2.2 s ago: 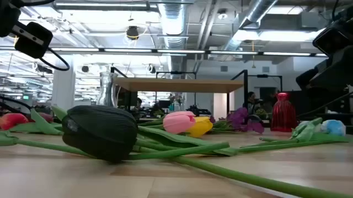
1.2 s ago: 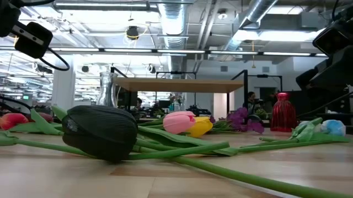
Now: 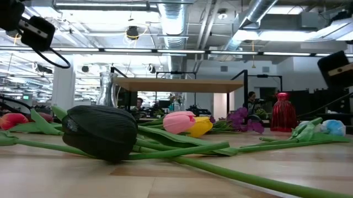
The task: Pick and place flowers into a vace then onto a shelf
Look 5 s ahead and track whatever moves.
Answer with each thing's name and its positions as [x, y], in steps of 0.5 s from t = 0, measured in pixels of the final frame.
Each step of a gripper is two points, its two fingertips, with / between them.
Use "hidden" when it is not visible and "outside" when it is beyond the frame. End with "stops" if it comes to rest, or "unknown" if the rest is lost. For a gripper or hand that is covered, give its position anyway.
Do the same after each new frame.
robot's left gripper: outside [53, 13]/[53, 13] [43, 8]/[43, 8] outside outside outside [93, 7]/[93, 7] [95, 2]/[95, 2] stops
robot's right gripper: outside outside outside outside outside outside [233, 0]/[233, 0] [246, 47]/[244, 48] [304, 102]/[287, 101] [303, 111]/[290, 108] [300, 111]/[287, 109]

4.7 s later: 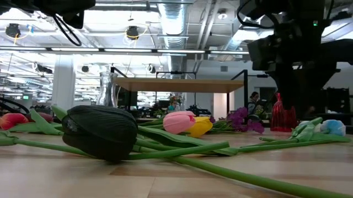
white and blue tulip: [304, 130] [304, 130] [305, 131] [309, 132] [312, 133] [305, 104] [266, 66] [257, 64] [252, 59] [247, 56] [247, 56]
robot's left gripper: [95, 1]/[95, 1] [95, 1]/[95, 1] [95, 1]/[95, 1] [95, 1]/[95, 1] [95, 0]/[95, 0] outside [142, 9]/[142, 9] [184, 23]/[183, 21] [195, 50]/[194, 41] [195, 56]/[194, 47] [194, 58]/[194, 56]
robot's right gripper: [300, 112]/[288, 109] [298, 107]/[287, 104] [299, 117]/[289, 115] [306, 132]/[295, 129] [311, 142]/[303, 140] [299, 110]/[299, 109] [263, 64]/[263, 64] [268, 69]/[267, 69] [257, 62]/[257, 62] [253, 59]/[253, 59] [252, 59]/[252, 59]

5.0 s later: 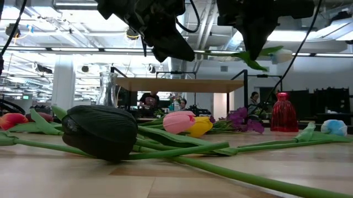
white and blue tulip: [247, 56] [246, 57] [252, 59] [231, 83] hidden hidden hidden hidden hidden hidden hidden
robot's left gripper: [194, 58]/[194, 56] [192, 59]/[192, 59] [188, 67]/[188, 67] [180, 78]/[180, 78] [181, 13]/[181, 13] outside outside outside outside outside outside
robot's right gripper: [252, 59]/[252, 59] [251, 59]/[249, 59] [256, 59]/[243, 56] [252, 29]/[237, 29] outside outside outside outside outside outside outside

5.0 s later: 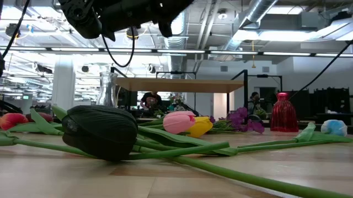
white and blue tulip: hidden hidden hidden hidden [268, 51] [273, 50] [276, 56] [272, 49] [272, 49] [274, 59] [272, 63]
red glass vase: [283, 113] [283, 113] [283, 113] [283, 113] [283, 113] [283, 113] [283, 113] [283, 113] [287, 114] [288, 117] [283, 121]
robot's left gripper: outside [198, 25]/[197, 13] stops
robot's right gripper: outside outside [254, 16]/[254, 16] [258, 44]/[258, 44] [259, 37]/[259, 37] [263, 41]/[264, 41] [266, 53]/[266, 53] [263, 56]/[263, 56] [263, 39]/[263, 39] [262, 56]/[263, 56] [261, 54]/[261, 54]

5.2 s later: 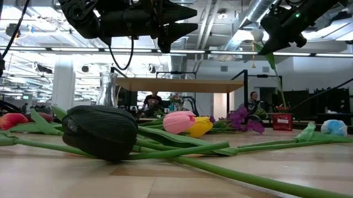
white and blue tulip: [272, 63] [272, 58] [282, 32] [303, 30] [303, 38] [297, 45] [293, 52] [278, 66] [268, 82] [262, 126] [267, 130]
robot's left gripper: [198, 24]/[197, 13] outside outside [106, 7]/outside [101, 25]/[98, 15] [96, 36]/[93, 26] stops
robot's right gripper: [261, 54]/[261, 54] [261, 50]/[261, 50] [276, 23]/[276, 23] [300, 20]/[300, 20] [293, 34]/[293, 34] [292, 24]/[292, 24] [277, 45]/[277, 45] [260, 58]/[259, 58] [253, 63]/[251, 64] [250, 56]/[241, 64] [246, 54]/[253, 59]

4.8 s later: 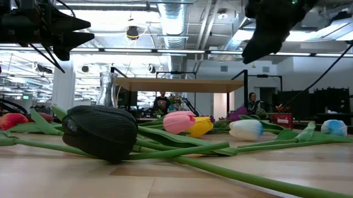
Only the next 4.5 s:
robot's left gripper: [95, 37]/[91, 27] [94, 31]/[90, 20] [92, 17]/[87, 6] [93, 21]/[88, 11] [94, 29]/[89, 19] stops
robot's right gripper: [243, 57]/[244, 63] [258, 59]/[267, 62] [264, 76]/[276, 79] [269, 101]/[283, 102] [276, 111]/[290, 111] [276, 112]/[291, 111] [275, 116]/[292, 116] [280, 123]/[297, 121] [278, 127]/[295, 125] [279, 130]/[294, 129]

